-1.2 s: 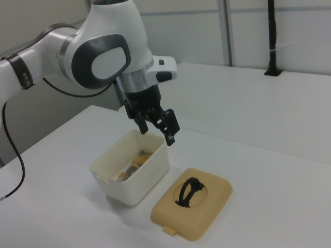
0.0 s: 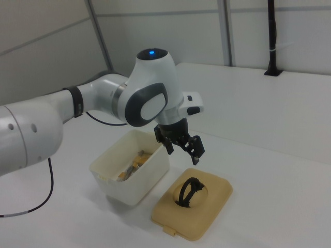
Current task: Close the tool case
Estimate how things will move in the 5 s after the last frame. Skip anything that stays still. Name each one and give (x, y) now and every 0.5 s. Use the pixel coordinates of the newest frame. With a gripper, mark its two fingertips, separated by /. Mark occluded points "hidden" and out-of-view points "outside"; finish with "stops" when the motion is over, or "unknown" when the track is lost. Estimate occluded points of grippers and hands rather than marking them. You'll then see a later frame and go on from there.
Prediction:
tan lid with black handle: (192, 204) (192, 204) (192, 204) (192, 204) (190, 197) (185, 177) (173, 162) (150, 156) (131, 150) (129, 152) (128, 153)
gripper: (196, 163)/(173, 154) (197, 173)/(175, 164) (201, 187)/(180, 179) (195, 193)/(182, 188) (190, 190)/(187, 189) (190, 170)/(187, 169) (170, 145)/(167, 144) (138, 137)/(135, 136) (123, 137)/(121, 136) (122, 140)/(120, 139) (122, 142)/(118, 141)

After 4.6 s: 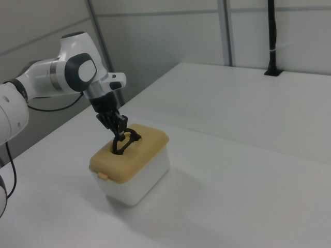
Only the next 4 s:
gripper: (123, 140)/(121, 139) (123, 142)/(117, 140) (125, 140)/(111, 136) (128, 133)/(112, 129) (149, 132)/(127, 128) (150, 134)/(127, 129) (153, 136)/(129, 131) (157, 137)/(133, 132) (156, 134)/(132, 129)

